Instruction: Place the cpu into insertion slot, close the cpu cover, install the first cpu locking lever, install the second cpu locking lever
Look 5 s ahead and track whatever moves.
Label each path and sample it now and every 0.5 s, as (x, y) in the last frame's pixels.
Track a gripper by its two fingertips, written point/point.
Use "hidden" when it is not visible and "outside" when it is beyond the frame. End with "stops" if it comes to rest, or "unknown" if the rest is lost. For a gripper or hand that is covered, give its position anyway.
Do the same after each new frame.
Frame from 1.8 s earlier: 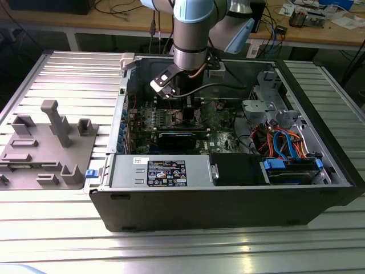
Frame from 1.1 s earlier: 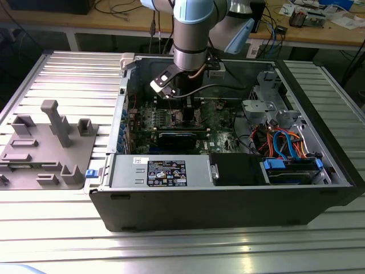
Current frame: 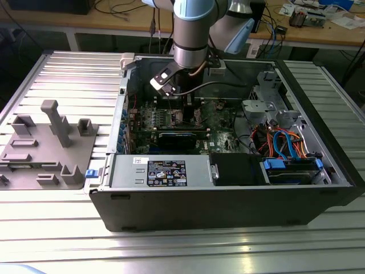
black robot gripper: (188, 120)/(188, 111) (187, 119)/(187, 110) (187, 118)/(187, 110) (186, 117)/(186, 111) (186, 117)/(186, 111) (186, 117)/(186, 112) (186, 117)/(186, 112) (186, 117)/(186, 113) (186, 116)/(186, 112) (186, 114)/(186, 111) (186, 112)/(186, 109)

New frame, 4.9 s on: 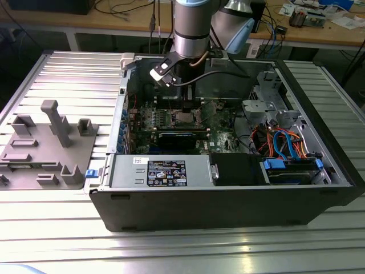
black robot gripper: (186, 112)/(186, 109) (186, 110)/(186, 107) (186, 110)/(186, 106) (187, 109)/(187, 106) (187, 108)/(187, 104) (187, 107)/(187, 103) stops

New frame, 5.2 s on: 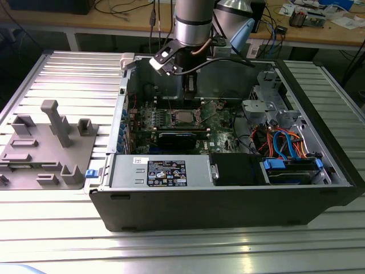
black robot gripper: (187, 104)/(187, 100) (187, 103)/(187, 99) (188, 102)/(188, 99) (190, 103)/(190, 99) (192, 103)/(192, 99) (193, 103)/(193, 99) (195, 103)/(195, 99) stops

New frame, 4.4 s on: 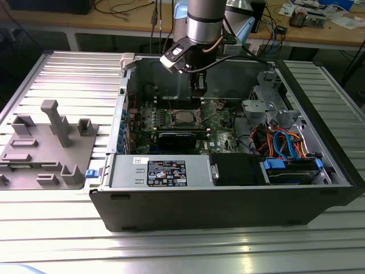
black robot gripper: (196, 103)/(196, 99) (197, 103)/(197, 99) (199, 103)/(199, 100) (200, 103)/(200, 100) (201, 103)/(201, 100) (201, 103)/(201, 100) (203, 104)/(203, 100) (204, 104)/(204, 100) stops

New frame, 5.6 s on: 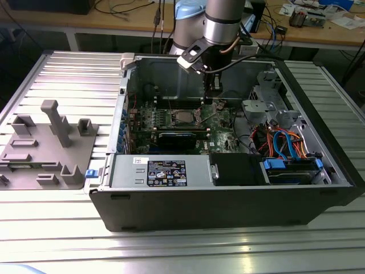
black robot gripper: (208, 104)/(208, 100) (209, 104)/(209, 100) (210, 104)/(210, 100) (212, 104)/(212, 101) (215, 104)/(215, 101) (219, 105)/(219, 101) (222, 105)/(222, 101) (223, 105)/(223, 102) (222, 106)/(222, 103) stops

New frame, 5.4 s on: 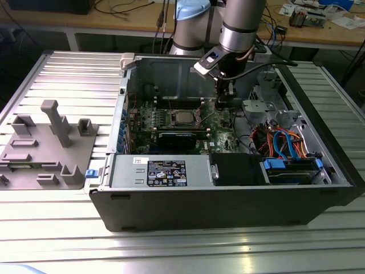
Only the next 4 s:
black robot gripper: (220, 108)/(220, 104) (218, 108)/(218, 104) (216, 107)/(216, 104) (215, 107)/(215, 104) (214, 107)/(214, 104) (213, 107)/(213, 104) (212, 107)/(212, 104) stops

